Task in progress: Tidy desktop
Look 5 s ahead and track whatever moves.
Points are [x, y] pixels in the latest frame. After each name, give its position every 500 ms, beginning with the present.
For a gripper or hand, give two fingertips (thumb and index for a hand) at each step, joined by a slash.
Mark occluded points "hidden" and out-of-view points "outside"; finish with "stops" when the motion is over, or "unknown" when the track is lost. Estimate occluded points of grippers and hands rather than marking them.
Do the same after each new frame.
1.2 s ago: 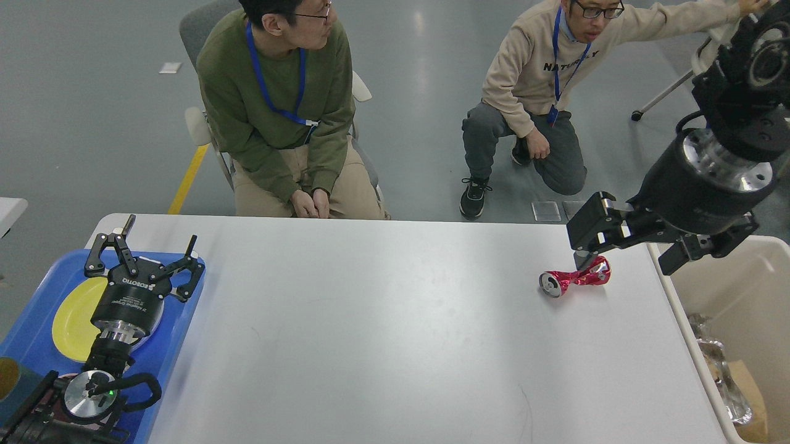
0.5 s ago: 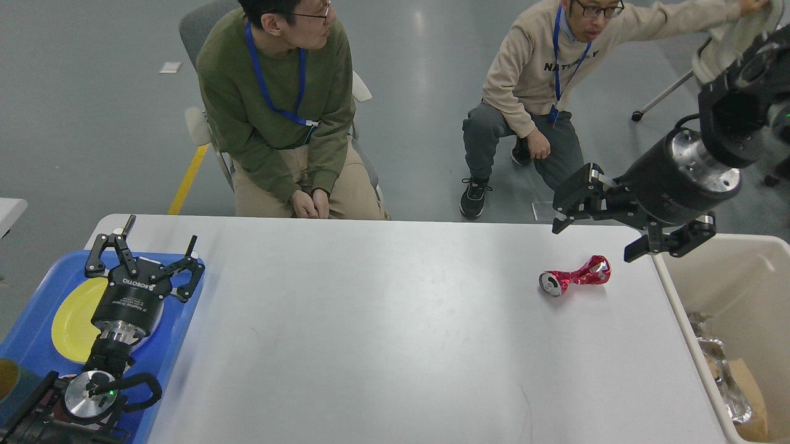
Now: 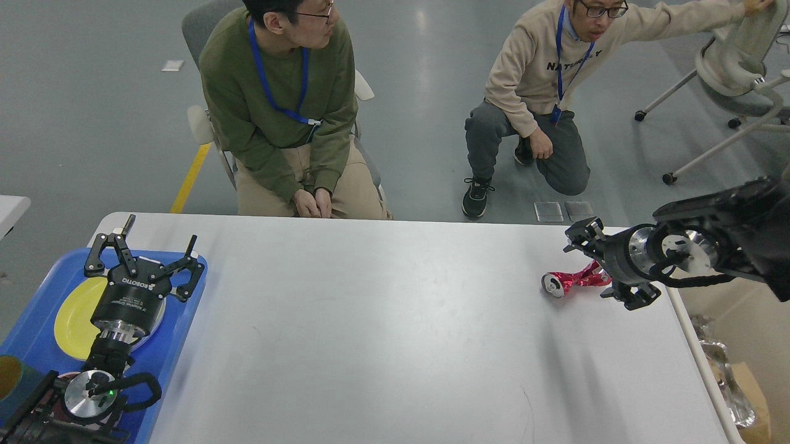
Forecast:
crushed red soda can: [575, 276] [575, 276] [575, 276] [575, 276] [575, 276] [581, 276] [590, 275] [599, 272] [648, 267] [682, 275] [750, 326]
robot's right gripper: [565, 242]/[602, 282] [561, 257]/[585, 297] [563, 265]/[586, 304] [565, 262]/[585, 300] [565, 263]/[582, 296] [564, 278]/[568, 287] [566, 289]/[566, 289] [592, 276]/[592, 276] [644, 264]/[644, 264] [682, 280]/[682, 280] outside

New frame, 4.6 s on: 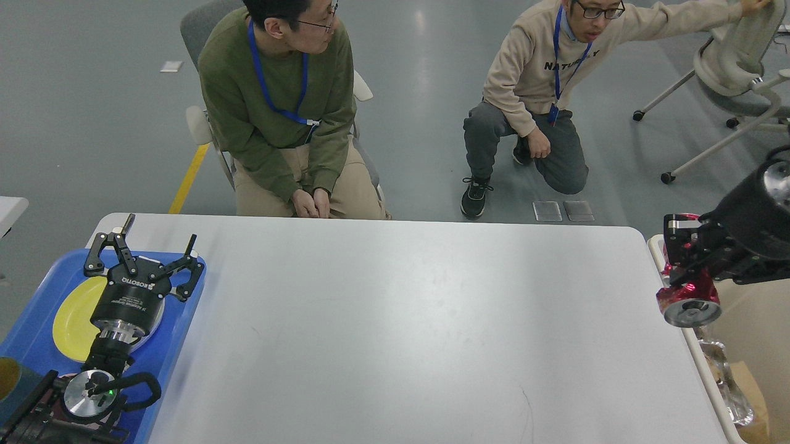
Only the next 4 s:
crushed red soda can: [686, 276] [762, 335] [783, 380] [773, 404] [750, 391] [722, 361] [716, 354] stops
grey wheeled office chair: [749, 84] [749, 84] [749, 84] [749, 84] [749, 84] [745, 84] [716, 89] [667, 84] [641, 74]
beige-sweatshirt person's left hand (as seen in image): [549, 150]/[544, 158] [550, 149]/[545, 156] [551, 149]/[546, 156] [550, 149]/[545, 157] [550, 149]/[545, 157] [570, 140]/[564, 149] [576, 134]/[569, 144] [562, 54]/[554, 65] [537, 12]/[530, 23]
robot's right gripper: [692, 279]/[692, 279] outside outside [787, 392]/[787, 392] [764, 363]/outside [779, 355]/outside [777, 294]/[777, 345] [788, 207]/[732, 236] [713, 205]/[657, 229]

